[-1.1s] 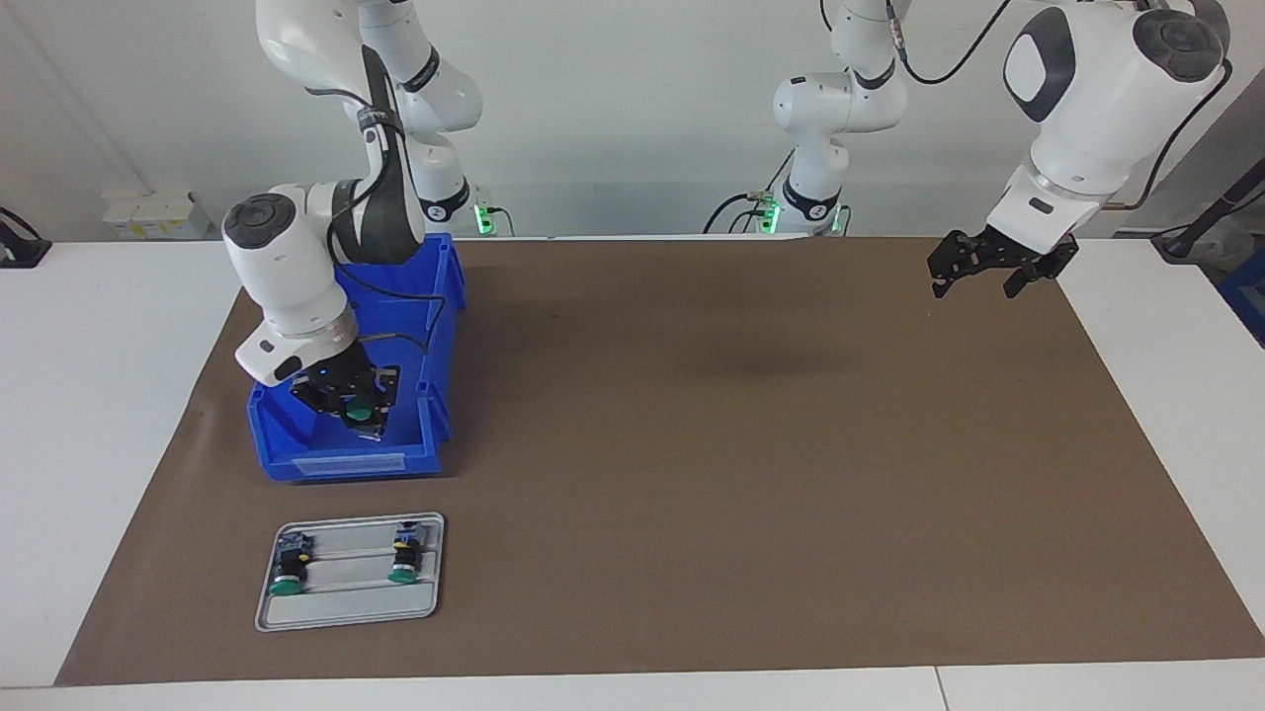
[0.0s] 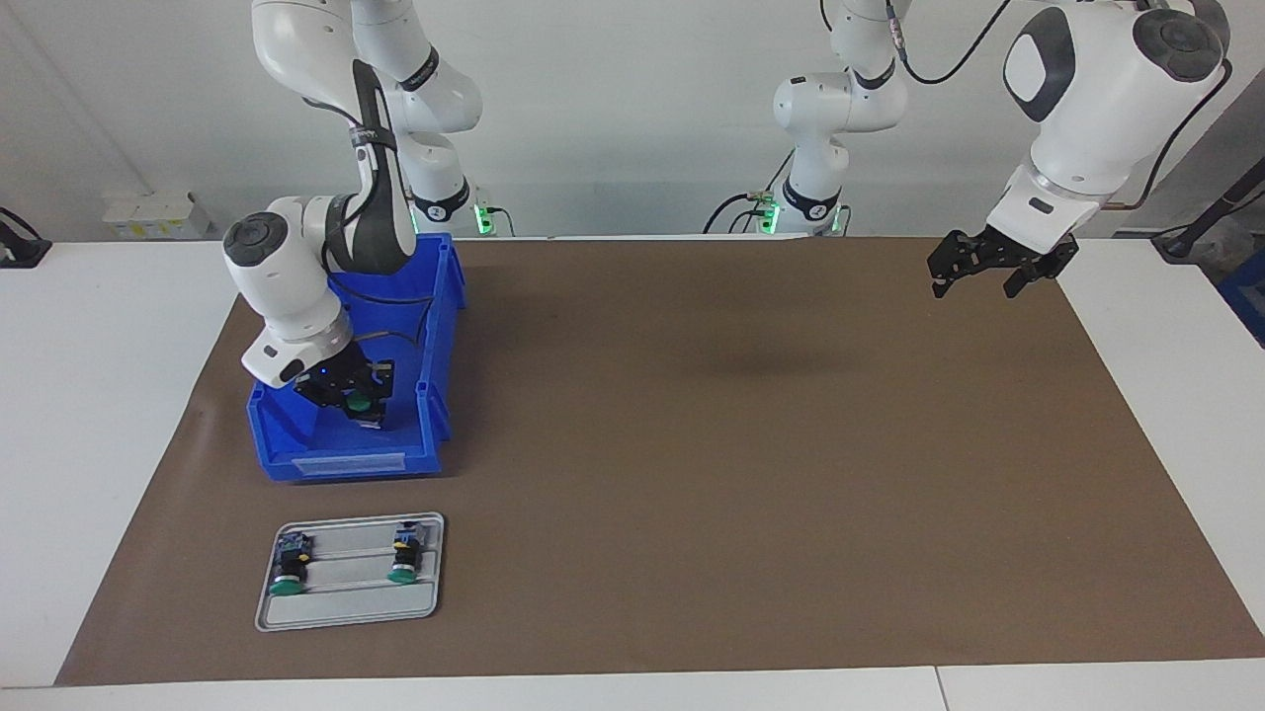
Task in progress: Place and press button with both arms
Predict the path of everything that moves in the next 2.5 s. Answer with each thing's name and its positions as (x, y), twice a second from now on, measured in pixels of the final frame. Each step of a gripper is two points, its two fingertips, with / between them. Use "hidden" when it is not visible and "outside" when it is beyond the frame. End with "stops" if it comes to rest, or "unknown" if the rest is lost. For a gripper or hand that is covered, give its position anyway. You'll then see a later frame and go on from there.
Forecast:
robot's right gripper: (354, 412)/(381, 408) (347, 410)/(383, 405) (310, 398)/(370, 392) (301, 344)/(365, 344) (327, 312)/(394, 314) (319, 293)/(390, 296)

